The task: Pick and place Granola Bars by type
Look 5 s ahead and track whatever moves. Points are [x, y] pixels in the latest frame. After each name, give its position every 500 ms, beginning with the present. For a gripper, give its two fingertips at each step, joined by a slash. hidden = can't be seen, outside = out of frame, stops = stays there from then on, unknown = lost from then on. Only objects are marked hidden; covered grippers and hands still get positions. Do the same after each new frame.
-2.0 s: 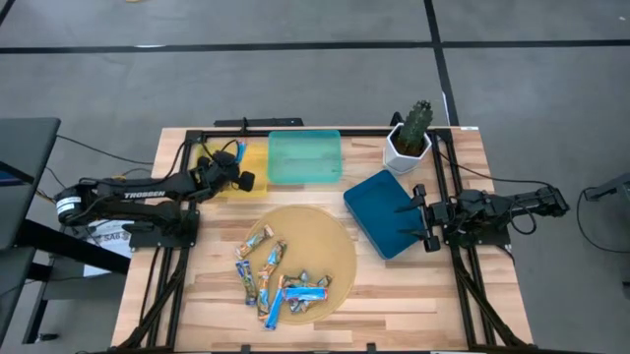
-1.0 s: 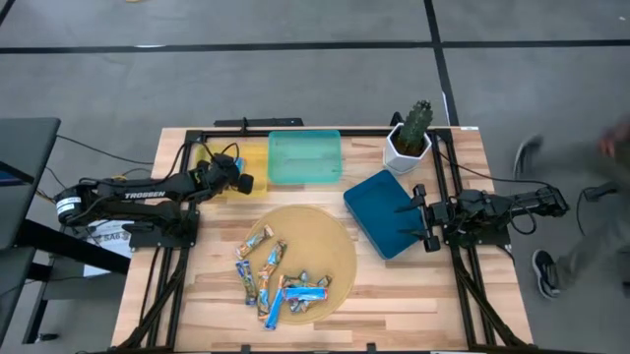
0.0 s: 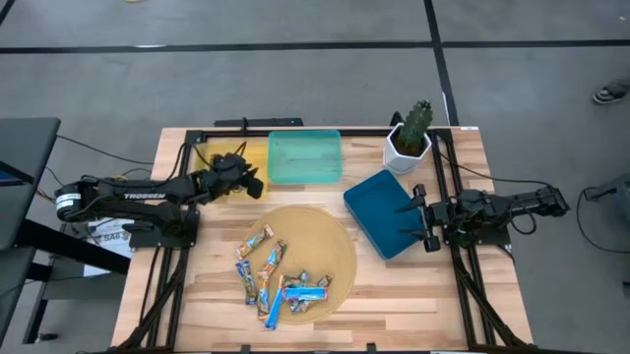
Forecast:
robot's left gripper: [254, 165]/[259, 168] [282, 192]/[283, 198] [283, 207]/[284, 214] [298, 235]/[297, 242] [308, 267]/[306, 275] [299, 291]/[297, 299] [302, 288]/[298, 303] [307, 290]/[302, 304] [305, 287]/[301, 298] [304, 289]/[302, 295] [304, 291]/[304, 292]

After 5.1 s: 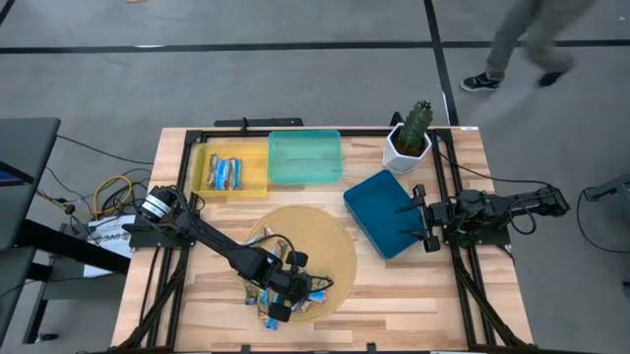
blue granola bar: [305, 294] [311, 284] [321, 259] [321, 239] [295, 202] [263, 175] [247, 167] [242, 162] [242, 160] [245, 164] [248, 171]
robot's left gripper: [304, 292]/[304, 292] [312, 281]/[312, 281] [321, 253]/[321, 254] [321, 238]/[321, 239] [296, 202]/[296, 202] [260, 177]/[260, 177] [246, 170]/[246, 170] [243, 164]/[243, 165] [243, 165]/[243, 165] [246, 170]/[246, 170] [249, 173]/[251, 174]

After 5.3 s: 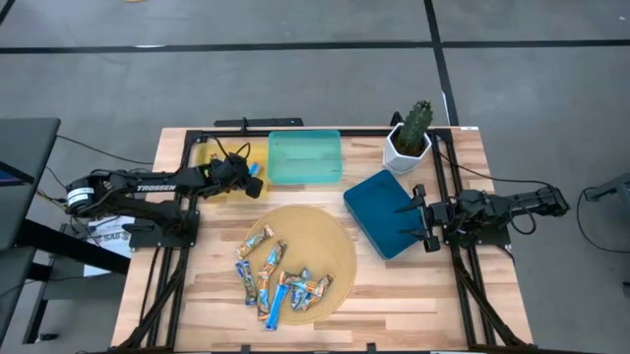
robot's left gripper: [247, 173]/[251, 175] [251, 171]/[256, 173] [264, 177]/[268, 181] [275, 223]/[275, 229] [274, 231]/[275, 237] [275, 230]/[276, 236] [256, 238]/[258, 243] [244, 256]/[247, 260] [236, 269]/[239, 273] [244, 278]/[247, 283] [236, 280]/[234, 284]

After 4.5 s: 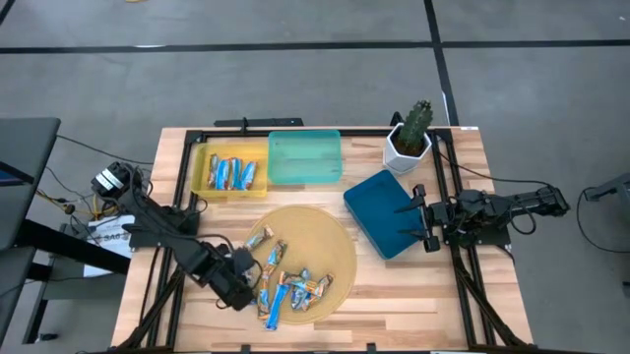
dark blue nut bar: [247, 282] [247, 282] [247, 282] [247, 282] [248, 283] [252, 284] [271, 289] [289, 294] [303, 294] [310, 274] [317, 233]
orange and blue granola bar: [263, 296] [263, 296] [263, 296] [263, 296] [264, 296] [268, 297] [271, 299] [274, 301] stops
robot's left gripper: [244, 278]/[247, 283] [236, 280]/[234, 284] [246, 273]/[238, 282] [254, 271]/[245, 280] [253, 272]/[245, 280] [252, 279]/[250, 282] [259, 292]/[258, 295] [294, 301]/[293, 303] [316, 290]/[315, 293] [318, 282]/[317, 285] [326, 232]/[326, 235]

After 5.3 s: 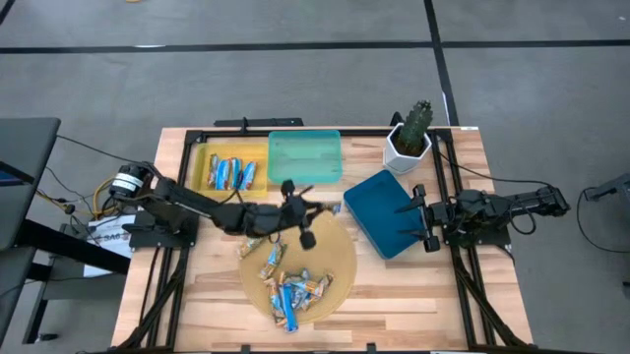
dark blue nut bar: [321, 208] [320, 190] [316, 177] [306, 156] [294, 149] [288, 151] [287, 158] [287, 162] [289, 165] hidden hidden
robot's left gripper: [326, 203]/[327, 205] [324, 186]/[325, 188] [319, 173]/[321, 175] [302, 149]/[304, 151] [293, 148]/[295, 150] [283, 152]/[285, 153] [284, 162]/[286, 163] [279, 163]/[285, 165] [296, 162]/[301, 167] [322, 189]/[323, 196] [324, 235]/[322, 242]

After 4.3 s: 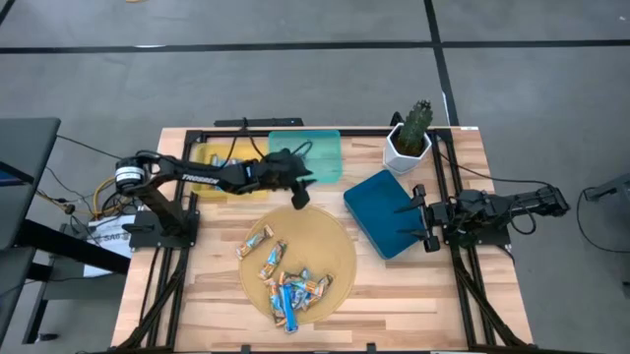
robot's left gripper: [314, 174]/[316, 180] [326, 218]/[324, 226] [319, 260]/[315, 268] [304, 296]/[299, 303] [286, 289]/[285, 297] [265, 281]/[266, 288] [248, 257]/[251, 264] [251, 238]/[256, 246] stops

